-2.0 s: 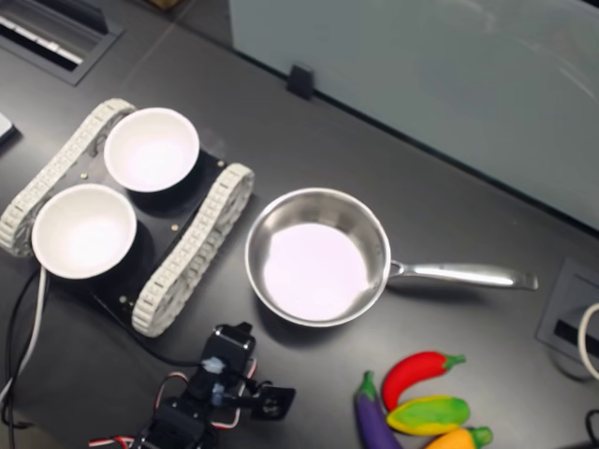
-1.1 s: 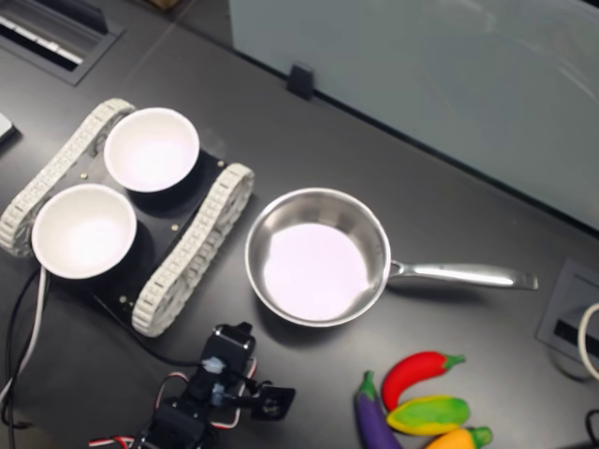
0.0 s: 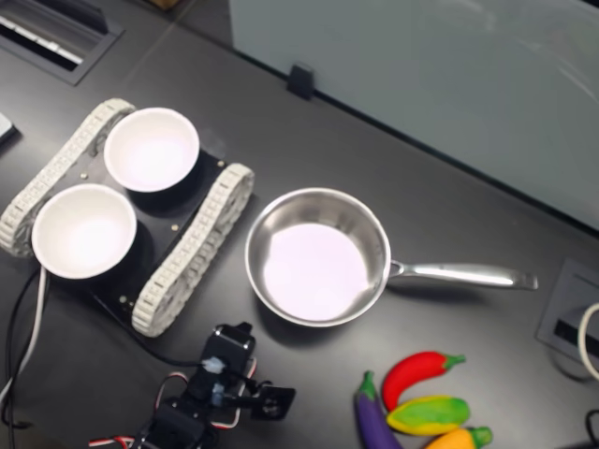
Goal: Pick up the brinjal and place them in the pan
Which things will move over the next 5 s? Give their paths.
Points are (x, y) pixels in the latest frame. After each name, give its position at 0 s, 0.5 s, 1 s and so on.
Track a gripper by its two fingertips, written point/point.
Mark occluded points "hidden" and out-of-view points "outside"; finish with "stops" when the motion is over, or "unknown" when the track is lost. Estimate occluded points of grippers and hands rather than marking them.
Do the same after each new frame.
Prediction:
robot's right gripper: (246, 324)/(246, 325) (246, 324)/(245, 325) (244, 323)/(243, 324) (239, 324)/(239, 325) (259, 325)/(259, 326) (299, 354)/(298, 354) (331, 396)/(328, 396) (382, 404)/(345, 411) (395, 432)/(341, 435) (400, 442)/(344, 443) (384, 446)/(330, 446)

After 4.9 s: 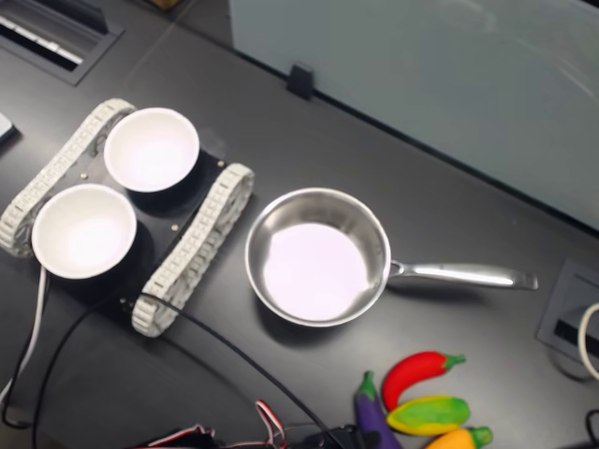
purple toy eggplant: (376, 422) (376, 422) (376, 422) (376, 422) (376, 422) (371, 422) (366, 422) (363, 422) (379, 418) (400, 402) (421, 387)
robot's right gripper: (380, 444)/(327, 444) outside (407, 447)/(350, 447) (402, 442)/(346, 443) (400, 437)/(349, 439) (376, 431)/(347, 433) (361, 430)/(350, 431) (361, 431)/(350, 432) (385, 431)/(374, 432) (410, 432)/(399, 432) (435, 405)/(424, 406)

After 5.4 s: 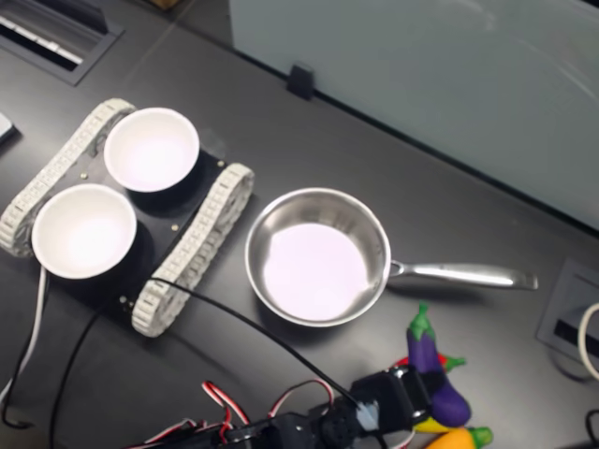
purple toy eggplant: (436, 375) (415, 305) (375, 254) (353, 235) (337, 231) (328, 234) (328, 233) (334, 227) (319, 234) stops
robot's right gripper: (444, 371)/(433, 373) (432, 302)/(423, 306) (382, 242)/(375, 249) (359, 227)/(352, 235) (343, 229)/(336, 236) (331, 231)/(325, 239) (336, 226)/(325, 239) (348, 196)/(318, 236) (355, 187)/(312, 244) (328, 223)/(315, 241) (302, 236)/(301, 237)

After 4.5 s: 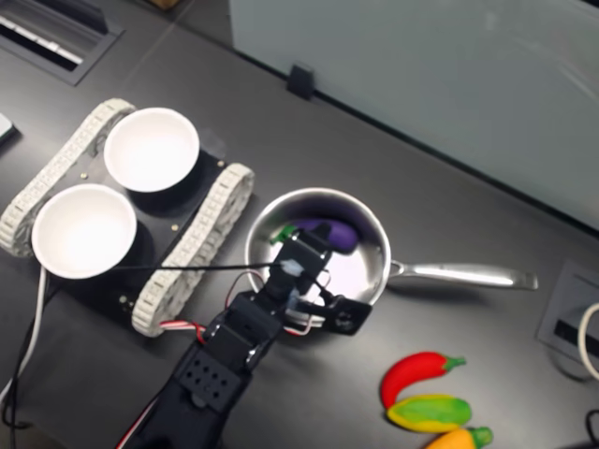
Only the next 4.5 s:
robot's right gripper: (328, 223)/(315, 241) (302, 236)/(301, 237) (283, 239)/(282, 240) (254, 260)/(254, 261) (247, 281)/(247, 282) (249, 296)/(248, 297) (251, 319)/(250, 321) (254, 325)/(253, 326) stops

